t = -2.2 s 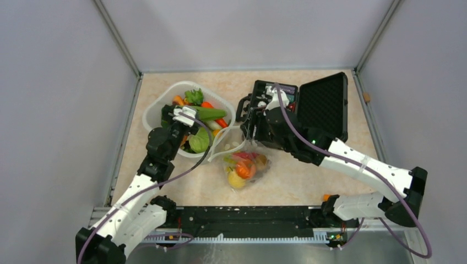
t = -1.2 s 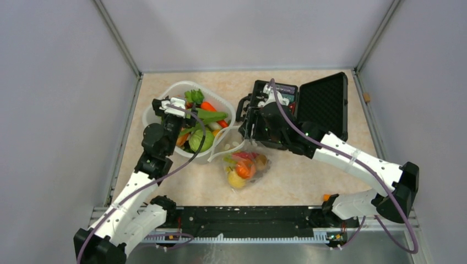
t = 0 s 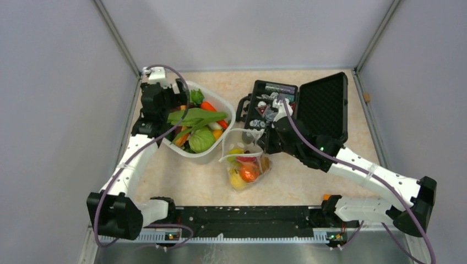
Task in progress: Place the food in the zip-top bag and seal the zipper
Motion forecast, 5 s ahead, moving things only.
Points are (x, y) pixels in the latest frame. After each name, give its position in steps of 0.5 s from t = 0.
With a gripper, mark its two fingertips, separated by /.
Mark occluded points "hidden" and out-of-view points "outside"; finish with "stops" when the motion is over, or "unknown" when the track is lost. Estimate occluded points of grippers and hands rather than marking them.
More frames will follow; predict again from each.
dark green cucumber: (167, 127) (167, 127) (167, 127) (166, 125) (160, 110) (201, 109) (226, 122) (241, 136) (243, 147) (246, 149) (248, 149)
robot's left gripper: (162, 92)/(184, 89) (152, 112)/(169, 104) (159, 117)/(170, 113) (161, 110)/(164, 108) (147, 95)/(151, 93) (196, 93)/(199, 93) (228, 110)/(230, 112) (245, 123)/(247, 125) (242, 129)/(250, 139) (237, 130)/(246, 142) (231, 137)/(237, 142)

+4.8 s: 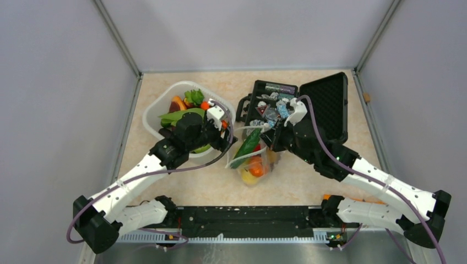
dark green cucumber: (247, 148) (250, 150) (255, 151) (261, 152) (265, 157) stops
long green leafy vegetable: (192, 119) (192, 119) (192, 119) (192, 119) (192, 119) (193, 119) (193, 119) (195, 122) (192, 123) (190, 118) (180, 107)
robot's left gripper: (225, 128)/(237, 139) (236, 143)/(236, 143) (236, 136)/(236, 136) (237, 142)/(237, 142) (228, 132)/(240, 143) (210, 116)/(230, 126) (182, 111)/(204, 112) (197, 101)/(211, 116) (203, 116)/(208, 124) (203, 110)/(203, 110) (179, 93)/(179, 93)

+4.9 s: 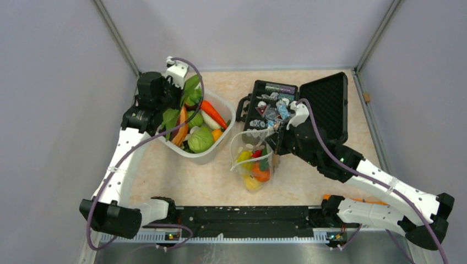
clear zip-top bag with food: (254, 158) (254, 158) (254, 158) (254, 158) (254, 158) (253, 158) (252, 158) (251, 158) (249, 158) (245, 159) (244, 159)
dark green cucumber: (263, 158) (263, 158) (263, 158) (263, 158) (263, 158) (262, 158) (262, 158) (261, 158) (258, 158) (247, 158) (241, 158)
orange carrot with green leaves: (208, 109) (208, 109) (208, 109) (208, 109) (208, 110) (206, 110) (201, 111) (195, 111) (191, 113) (191, 121) (204, 119)
long green leafy vegetable: (181, 105) (170, 118) (167, 122) (167, 122) (169, 124) (170, 124) (171, 124) (171, 124) (171, 124) (171, 121) (169, 118)
robot's left gripper: (181, 92)/(181, 92) (170, 103)/(172, 103) (165, 93)/(183, 92) (195, 103)/(208, 103) (200, 110)/(212, 107) (209, 109)/(213, 107) (196, 89)/(202, 89) (192, 100)/(199, 100) (188, 105)/(196, 106) (180, 124)/(197, 121) (194, 116)/(210, 122)
robot's right gripper: (266, 138)/(266, 138) (266, 138)/(266, 138) (266, 138)/(266, 138) (264, 138)/(264, 138) (264, 138)/(264, 138) (264, 138)/(264, 138) (263, 138)/(263, 138) (261, 138)/(261, 138) (256, 138)/(256, 138) (246, 140)/(246, 140) (245, 138)/(245, 138)

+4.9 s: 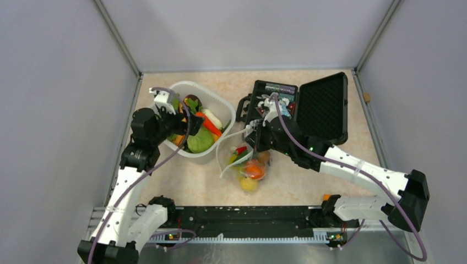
robot's left gripper: (188, 114)/(205, 118) (221, 140)/(230, 150) (223, 142)/(224, 143) (224, 139)/(224, 139) (225, 139)/(225, 139) (225, 138)/(225, 138) (225, 139)/(225, 139) (226, 139)/(226, 139) (226, 139)/(226, 139) (225, 137)/(227, 138) (198, 108)/(217, 116)
robot's right gripper: (245, 139)/(245, 139) (250, 135)/(250, 135) (250, 135)/(250, 135) (249, 134)/(256, 133) (263, 136)/(271, 135) (265, 143)/(273, 142) (265, 144)/(273, 144) (268, 141)/(278, 140) (243, 136)/(256, 134) (251, 135)/(251, 135) (252, 135)/(252, 135)

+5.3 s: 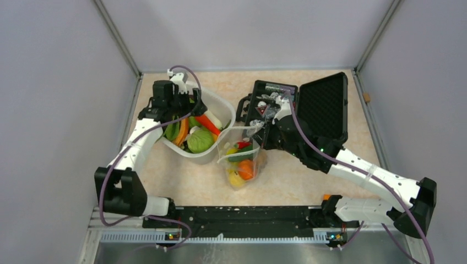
orange carrot with green leaves: (204, 119) (204, 118) (205, 118) (214, 112) (225, 106) (232, 112) (231, 122) (240, 111) (241, 132) (243, 138) (242, 141)
robot's left gripper: (190, 108)/(206, 108) (195, 118)/(210, 113) (204, 122)/(210, 120) (198, 102)/(202, 102) (217, 108)/(220, 111) (235, 126)/(237, 130) (229, 130)/(232, 135) (236, 118)/(239, 123) (234, 142)/(237, 147) (232, 143)/(238, 156) (240, 131)/(246, 143)

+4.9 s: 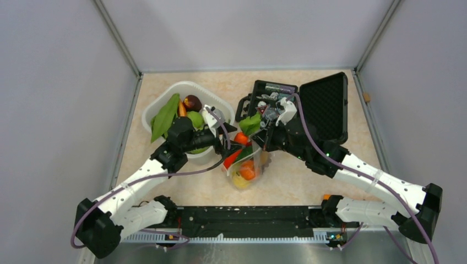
orange carrot with green leaves: (242, 141) (242, 142) (242, 142) (242, 143) (243, 144) (244, 144) (243, 145) (240, 151) (238, 155) (244, 153) (250, 150)
robot's left gripper: (238, 130)/(245, 145) (242, 136)/(244, 142) (243, 144)/(245, 151) (236, 133)/(242, 146) (239, 144)/(243, 154) (236, 143)/(242, 152) (243, 148)/(246, 153) (243, 147)/(247, 153) (244, 149)/(249, 156) (243, 148)/(250, 157) (232, 130)/(246, 145)
robot's right gripper: (252, 136)/(252, 136) (252, 135)/(252, 135) (253, 134)/(253, 134) (253, 134)/(253, 134) (253, 135)/(253, 135) (252, 135)/(252, 135) (251, 136)/(251, 136) (248, 136)/(248, 136) (255, 133)/(255, 133) (264, 133)/(264, 133) (263, 132)/(263, 132)

